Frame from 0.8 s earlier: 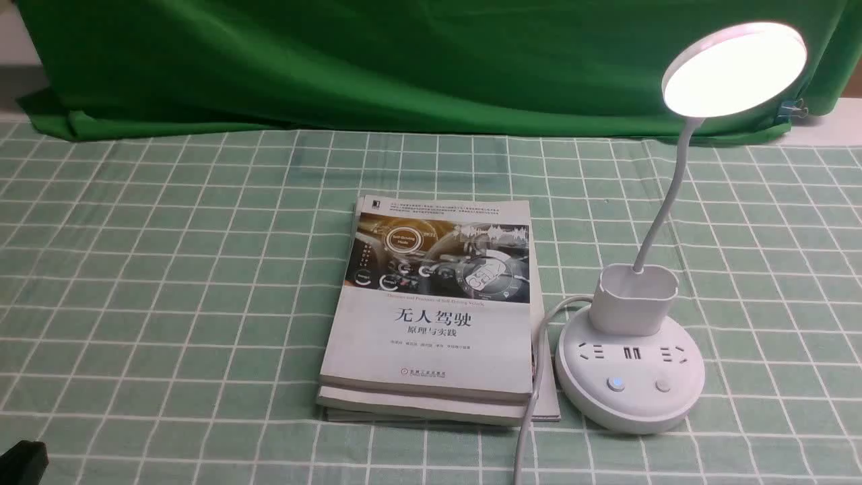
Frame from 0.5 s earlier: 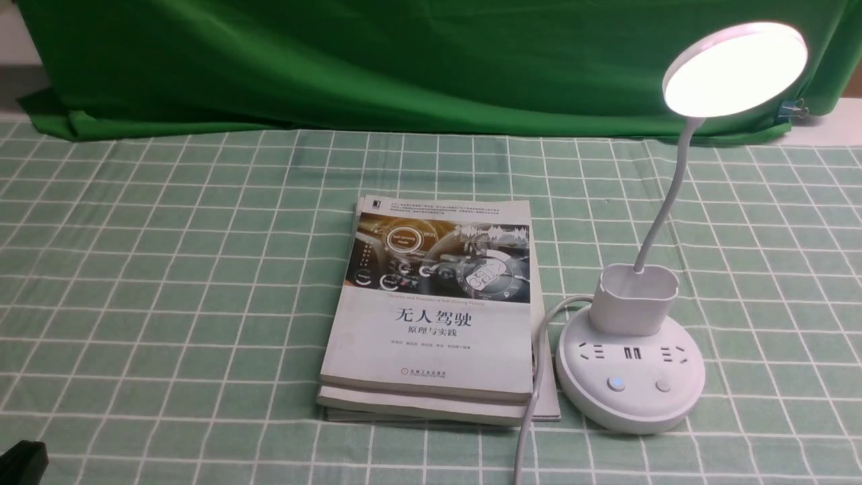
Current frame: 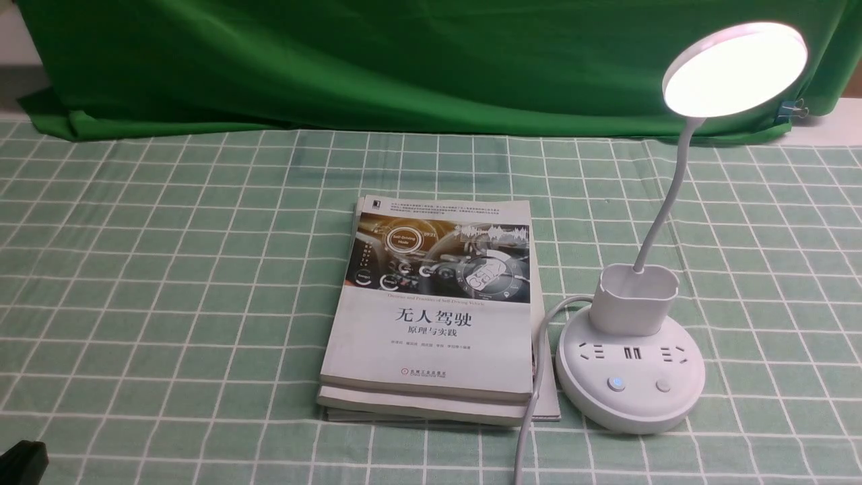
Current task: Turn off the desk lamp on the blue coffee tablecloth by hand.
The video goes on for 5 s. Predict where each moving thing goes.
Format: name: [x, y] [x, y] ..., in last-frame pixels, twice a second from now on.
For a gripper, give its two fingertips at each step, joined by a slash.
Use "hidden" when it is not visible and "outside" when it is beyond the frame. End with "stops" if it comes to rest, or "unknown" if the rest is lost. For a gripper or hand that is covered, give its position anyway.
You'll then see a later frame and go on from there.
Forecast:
robot's right gripper: outside outside [811, 399]/[816, 399] [689, 375]/[693, 375] [666, 371]/[670, 370] [662, 380]/[665, 379] [661, 375]/[665, 374] [662, 370]/[666, 369] [660, 381]/[664, 380] [668, 356]/[671, 355] [710, 378]/[714, 377]

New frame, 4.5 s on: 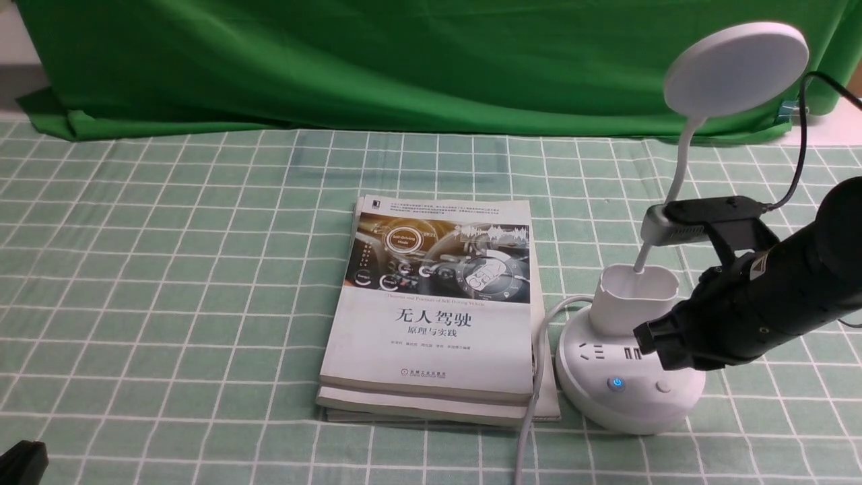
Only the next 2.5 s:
robot's right gripper: [668, 356]/[671, 355] [718, 385]/[722, 384] [792, 383]/[802, 381] outside outside outside

